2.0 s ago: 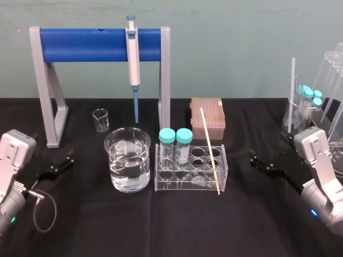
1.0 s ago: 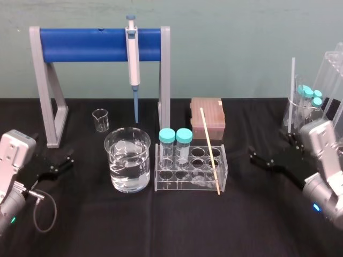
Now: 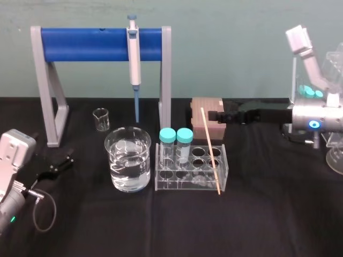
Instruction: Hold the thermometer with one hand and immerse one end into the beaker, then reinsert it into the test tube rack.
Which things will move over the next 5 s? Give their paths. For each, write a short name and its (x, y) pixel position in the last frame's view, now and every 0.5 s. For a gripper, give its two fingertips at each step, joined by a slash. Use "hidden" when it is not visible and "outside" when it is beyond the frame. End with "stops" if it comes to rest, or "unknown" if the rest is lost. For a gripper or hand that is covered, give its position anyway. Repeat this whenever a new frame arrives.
thin beige thermometer rod: (210, 151) (210, 151) (210, 151) (210, 151) (210, 151) (210, 151) (210, 151) (210, 151) (211, 148) (215, 134) (220, 106)
robot's right gripper: (207, 114)/(221, 106) (199, 130)/(213, 123) (197, 132)/(211, 124) (197, 131)/(211, 122) (194, 130)/(208, 121) (194, 130)/(208, 121) (197, 128)/(205, 123) (203, 126)/(204, 125) (204, 126)/(205, 125) (210, 111)/(211, 110) (221, 81)/(222, 80)

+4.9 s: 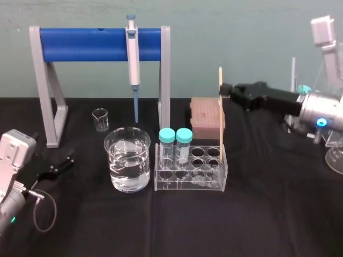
thin beige thermometer rod: (221, 114) (218, 72) (180, 74) (154, 85) (130, 95) (125, 106) (123, 112) (123, 116) (123, 119) (124, 122) (124, 122)
robot's right gripper: (219, 88)/(220, 88) (220, 50)/(221, 49) (183, 48)/(183, 47) (143, 62)/(144, 61) (127, 72)/(128, 70) (121, 84)/(122, 83) (118, 90)/(119, 89) (118, 95)/(119, 94) (119, 98)/(120, 97) stops

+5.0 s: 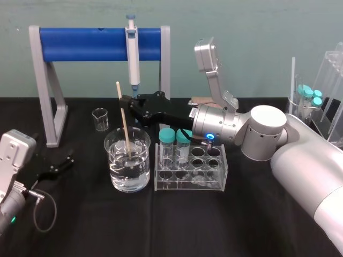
thin beige thermometer rod: (124, 122) (124, 121) (124, 121) (124, 121) (124, 121) (124, 121) (124, 121) (124, 121) (125, 109) (133, 90) (172, 68)
robot's right gripper: (119, 101)/(120, 99) (119, 100)/(120, 99) (119, 100)/(120, 99) (119, 100)/(120, 99) (119, 100)/(120, 99) (119, 100)/(120, 99) (119, 100)/(120, 99) (119, 100)/(120, 99) (120, 90)/(121, 89) (127, 68)/(128, 66) (174, 35)/(175, 34)

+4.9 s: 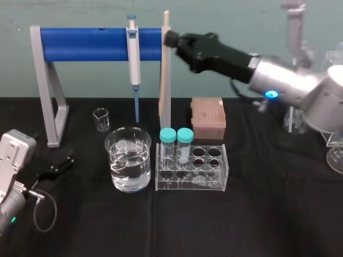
thin beige thermometer rod: (163, 63) (206, 85) (226, 108) (221, 117) (215, 126) (214, 133) (213, 139) (212, 142) (208, 147) stops
robot's right gripper: (164, 36)/(165, 35) (206, 58)/(208, 57) (227, 83)/(228, 82) (221, 93)/(223, 93) (215, 104)/(216, 103) (215, 111)/(216, 110) (211, 119)/(212, 118) (210, 121)/(212, 120) (207, 121)/(212, 117) (201, 124)/(216, 113) (199, 126)/(219, 112)

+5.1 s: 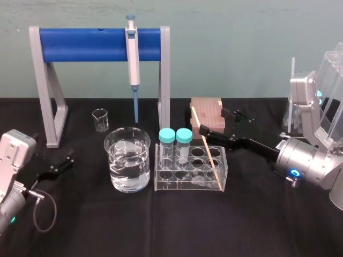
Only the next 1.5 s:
robot's right gripper: (199, 126)/(219, 112) (230, 106)/(258, 100) (244, 112)/(274, 111) (244, 111)/(273, 110)

